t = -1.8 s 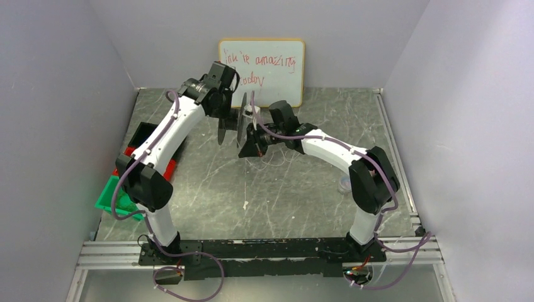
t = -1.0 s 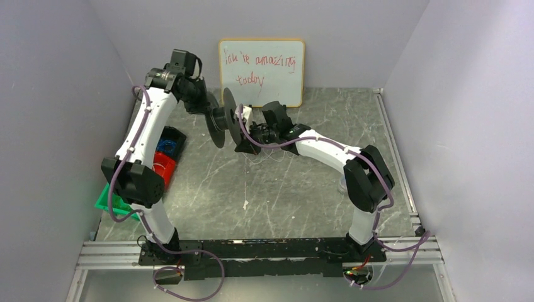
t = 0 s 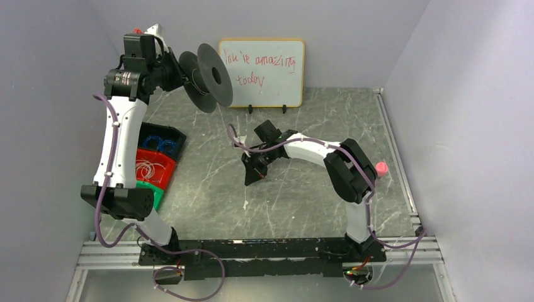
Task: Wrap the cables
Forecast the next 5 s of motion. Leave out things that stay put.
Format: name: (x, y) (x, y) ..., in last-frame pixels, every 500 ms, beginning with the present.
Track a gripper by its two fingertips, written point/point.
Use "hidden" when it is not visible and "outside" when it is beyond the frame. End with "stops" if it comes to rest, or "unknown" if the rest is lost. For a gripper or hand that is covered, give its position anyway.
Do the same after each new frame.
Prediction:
black cable spool: (206, 78) (203, 80) (219, 101) (233, 122) (239, 135) (239, 130) (233, 124) (228, 122) (224, 125) (222, 122) (221, 118)
thin white cable: (234, 140) (248, 132) (262, 124) (275, 119) (280, 120) (270, 125) (255, 144) (243, 154) (237, 148) (244, 146) (250, 145)
robot's left gripper: (190, 79)/(190, 79) (187, 82)/(187, 82) (200, 90)/(201, 89) (223, 119)/(223, 119) (229, 127)/(229, 127) (228, 127)/(229, 127) (224, 122)/(225, 122) (217, 122)/(217, 122) (209, 122)/(210, 122) (195, 106)/(195, 106) (198, 106)/(198, 106)
robot's right gripper: (246, 184)/(246, 184) (256, 170)/(256, 170) (264, 152)/(264, 152) (284, 132)/(284, 132) (285, 123)/(285, 123) (267, 133)/(267, 133) (254, 146)/(254, 146) (241, 168)/(241, 168) (238, 177)/(238, 177) (243, 169)/(243, 169) (256, 158)/(256, 158)

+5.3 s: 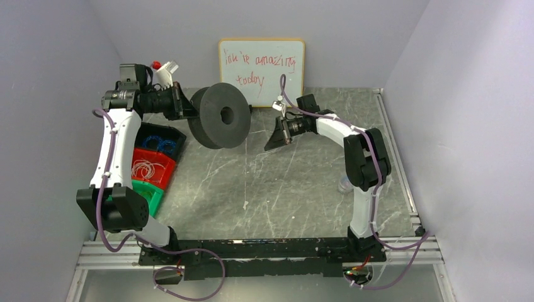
black cable spool: (219, 116) (226, 129) (233, 141) (236, 140) (236, 138) (230, 135) (224, 127) (219, 122) (223, 121) (226, 120) (227, 122)
thin white cable: (255, 143) (264, 142) (272, 141) (261, 143) (247, 147) (241, 156) (235, 155) (234, 150) (239, 146) (244, 142) (245, 138)
robot's left gripper: (201, 115)/(201, 115) (212, 134)/(212, 134) (217, 136)/(218, 136) (225, 141)/(225, 141) (223, 137)/(224, 137) (216, 136)/(216, 136) (214, 127)/(214, 127) (206, 122)/(206, 122) (206, 120)/(207, 120) (206, 125)/(206, 125) (203, 128)/(204, 128)
robot's right gripper: (265, 149)/(265, 149) (271, 143)/(271, 143) (270, 136)/(270, 136) (256, 144)/(256, 144) (245, 154)/(245, 154) (238, 166)/(238, 166) (236, 174)/(236, 174) (240, 164)/(240, 164) (249, 153)/(249, 153) (255, 148)/(255, 148) (258, 146)/(258, 146)

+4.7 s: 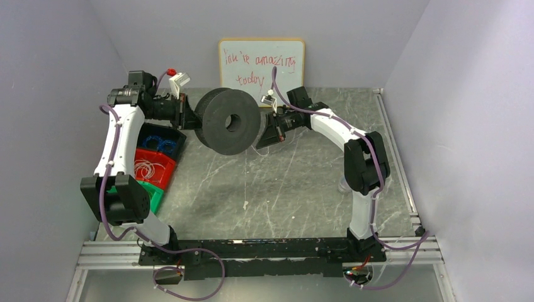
black cable spool: (228, 121) (226, 123) (237, 133) (244, 142) (245, 142) (251, 145) (254, 151) (255, 152) (256, 154) (258, 158) (260, 162)
thin white cable: (246, 140) (244, 137) (247, 137) (245, 137) (245, 138) (251, 143) (253, 148) (253, 148) (254, 150) (256, 153) (258, 156)
robot's left gripper: (205, 127)/(205, 127) (203, 130)/(203, 130) (214, 139)/(214, 139) (221, 144)/(221, 144) (222, 145)/(222, 145) (230, 147)/(230, 147) (231, 152)/(231, 153) (235, 154)/(235, 154) (233, 156)/(233, 157) (236, 162)/(236, 162) (240, 164)/(240, 165)
robot's right gripper: (257, 147)/(257, 147) (260, 145)/(260, 145) (267, 144)/(267, 144) (273, 146)/(273, 146) (276, 143)/(276, 143) (276, 141)/(276, 141) (270, 147)/(270, 147) (265, 144)/(265, 144) (264, 149)/(264, 149) stops

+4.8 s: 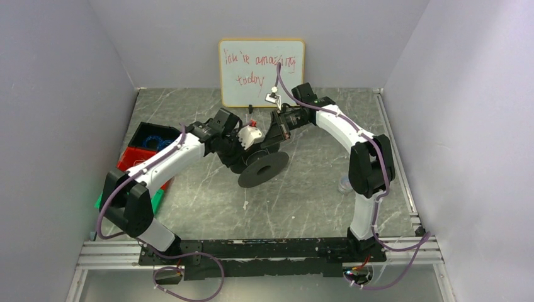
black cable spool: (259, 162) (261, 162) (263, 162) (262, 161) (254, 153) (253, 153) (253, 153) (253, 153) (253, 155) (255, 161) (262, 165)
thin white cable: (258, 156) (257, 156) (256, 155) (254, 156) (248, 159) (247, 164) (246, 163) (249, 160) (252, 158) (255, 162) (262, 164)
robot's right gripper: (261, 146)/(261, 146) (264, 142)/(264, 141) (270, 140)/(269, 136) (278, 141)/(277, 136) (276, 171)/(275, 166) (272, 204)/(269, 195) (254, 203)/(253, 193) (256, 197)/(256, 197) (277, 171)/(277, 171) (281, 148)/(281, 148) (278, 140)/(278, 140)

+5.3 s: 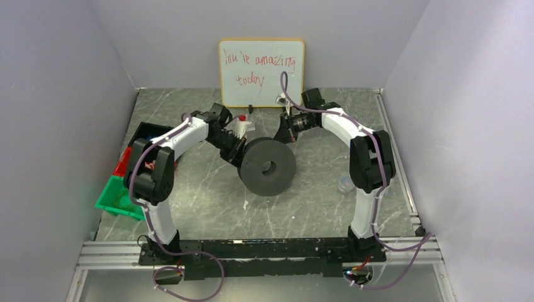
black cable spool: (267, 166) (270, 167) (272, 168) (269, 165) (269, 166) (268, 172) (265, 179) stops
thin white cable: (266, 165) (269, 166) (272, 168) (269, 165) (269, 166) (268, 173) (265, 180) stops
robot's left gripper: (244, 170)/(244, 170) (248, 169)/(248, 170) (249, 171)/(249, 171) (240, 171)/(245, 172) (232, 166)/(246, 169) (232, 162)/(244, 164) (227, 155)/(238, 157) (220, 142)/(233, 147) (215, 141)/(229, 146) (228, 138)/(238, 147) (237, 141)/(245, 149)
robot's right gripper: (271, 145)/(271, 145) (265, 148)/(265, 148) (265, 146)/(265, 146) (270, 153)/(270, 153) (272, 152)/(272, 152) (275, 150)/(275, 150) (275, 152)/(276, 153) (284, 145)/(286, 145) (290, 132)/(293, 128) (290, 142)/(293, 138) (290, 144)/(293, 140)

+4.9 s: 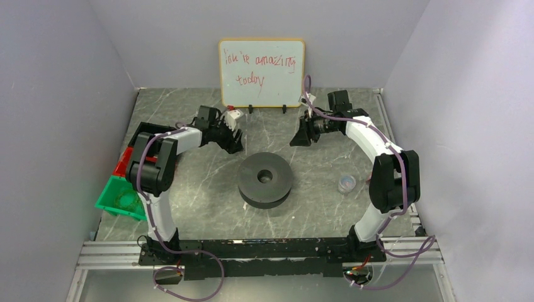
black cable spool: (265, 179) (265, 179) (265, 179) (265, 179) (265, 179) (265, 176) (264, 171) (264, 168) stops
thin white cable: (265, 180) (265, 180) (265, 180) (265, 180) (265, 180) (265, 178) (265, 174) (267, 175) (270, 178) (274, 175) (276, 171)
robot's left gripper: (235, 141)/(243, 149) (243, 144)/(243, 144) (237, 153)/(237, 153) (237, 162)/(237, 162) (235, 171)/(235, 171) (237, 181)/(237, 181) (235, 189)/(235, 189) (258, 190)/(258, 190) (270, 183)/(270, 183) (279, 169)/(279, 169) (282, 165)/(282, 165)
robot's right gripper: (290, 144)/(293, 140) (290, 145)/(294, 141) (290, 149)/(292, 145) (288, 161)/(288, 154) (284, 202)/(276, 183) (277, 199)/(271, 176) (271, 190)/(270, 166) (279, 177)/(280, 153) (287, 188)/(288, 164) (284, 176)/(289, 158) (279, 179)/(283, 165)

